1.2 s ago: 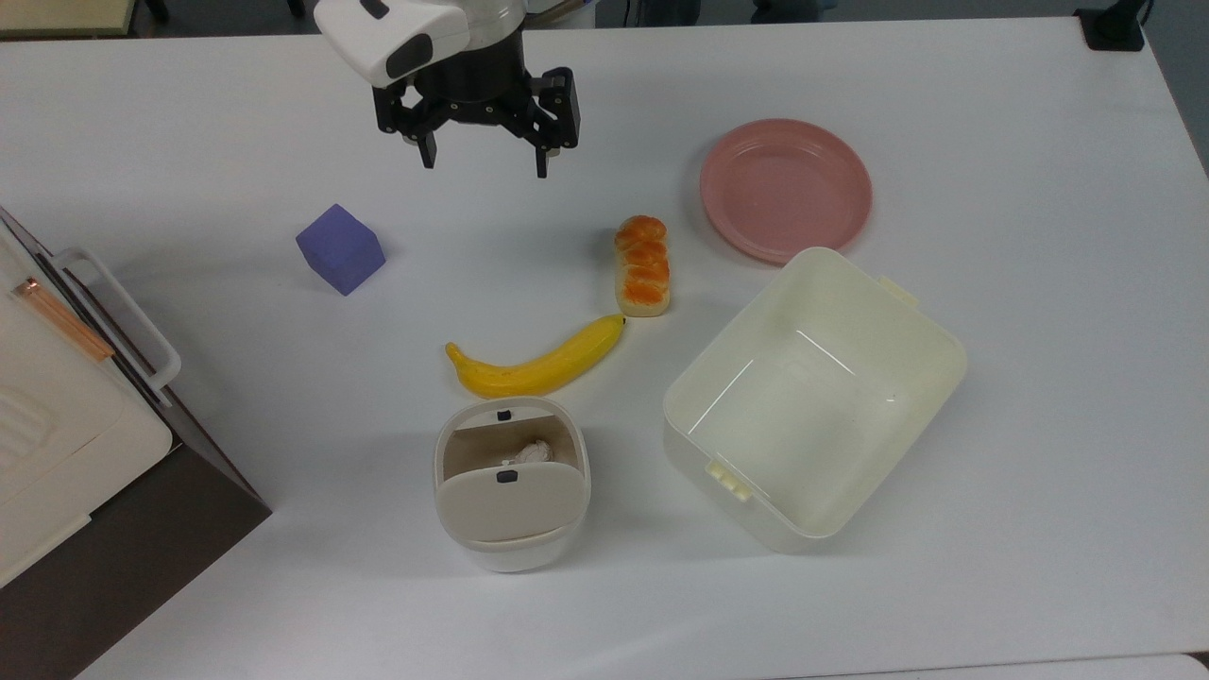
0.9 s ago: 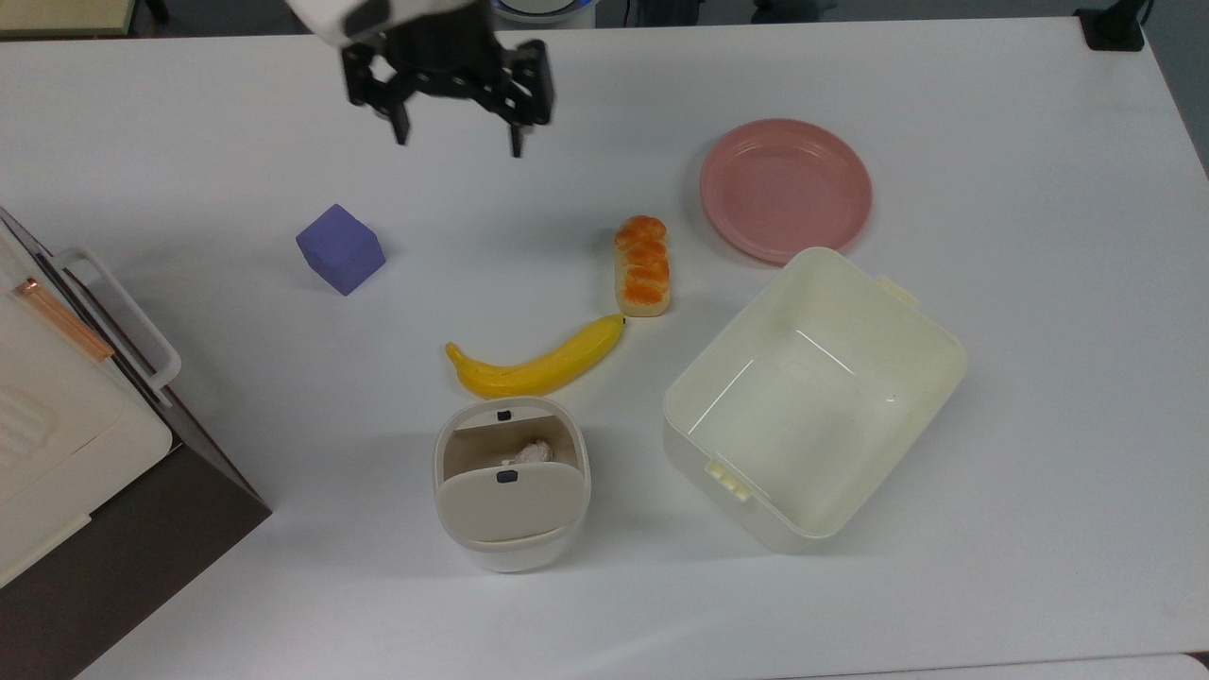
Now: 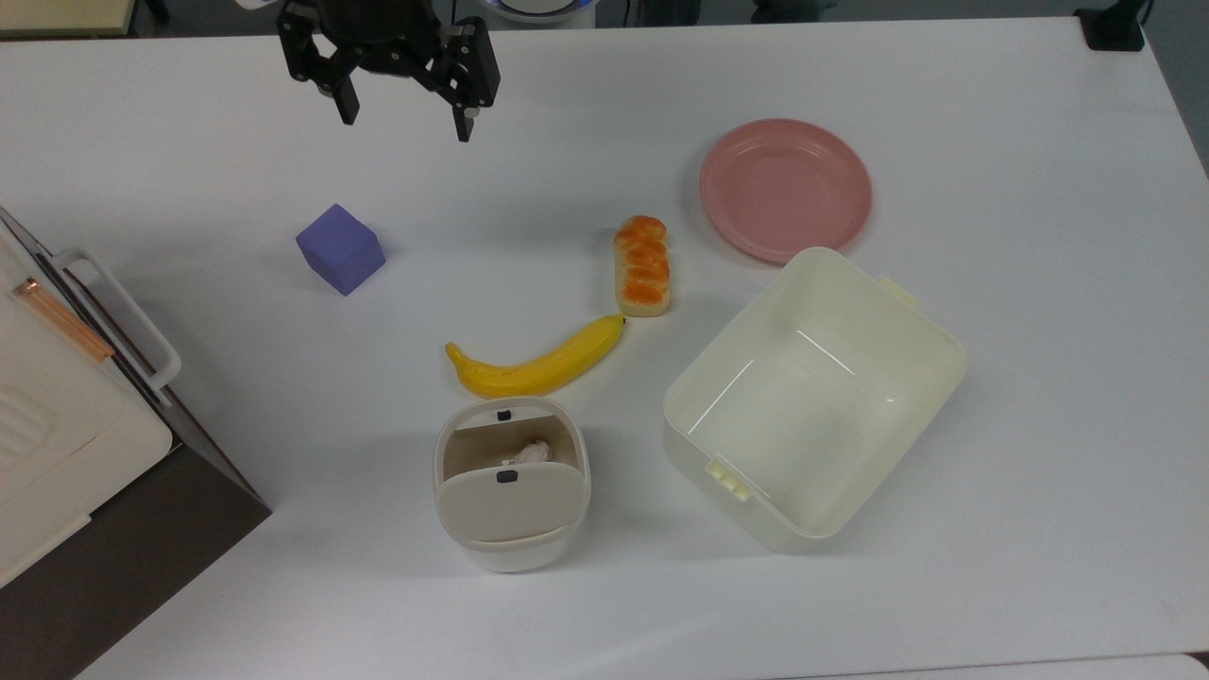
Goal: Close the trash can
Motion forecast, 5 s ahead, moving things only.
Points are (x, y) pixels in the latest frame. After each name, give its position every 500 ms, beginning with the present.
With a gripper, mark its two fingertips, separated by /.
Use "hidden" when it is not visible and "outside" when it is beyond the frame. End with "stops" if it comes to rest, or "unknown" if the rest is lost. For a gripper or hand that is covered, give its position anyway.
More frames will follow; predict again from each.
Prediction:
gripper: (357, 120)/(461, 135) (369, 132)/(446, 137) (431, 191)/(432, 191) (482, 334)/(483, 334) (498, 421)/(499, 421) (495, 464)/(496, 464) (498, 473)/(499, 473) (501, 473)/(502, 473) (489, 477)/(491, 477) (497, 504)/(498, 504) (502, 498)/(503, 498)

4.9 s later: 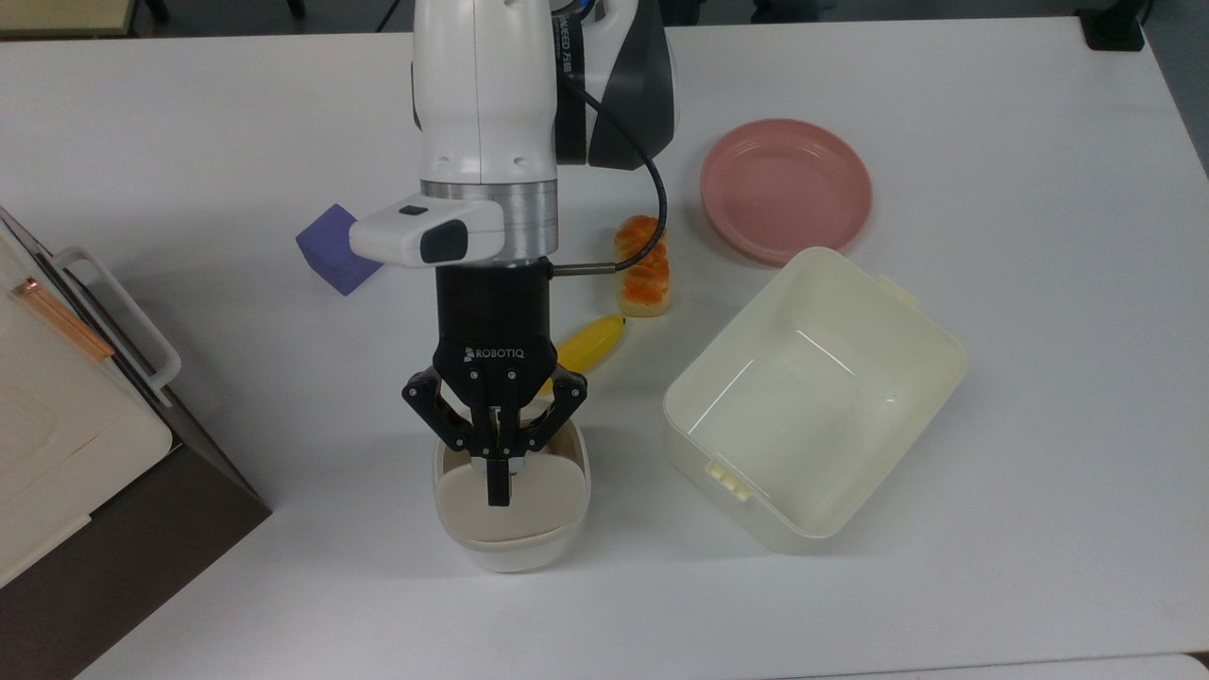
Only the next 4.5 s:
gripper: (500, 503)/(501, 503) (507, 485)/(508, 485) (522, 478)/(523, 478) (530, 474)/(531, 474) (526, 467)/(527, 467) (503, 311)/(517, 312) (455, 154)/(550, 156) (448, 146)/(552, 148) (440, 138)/(545, 141) (426, 85)/(531, 90)

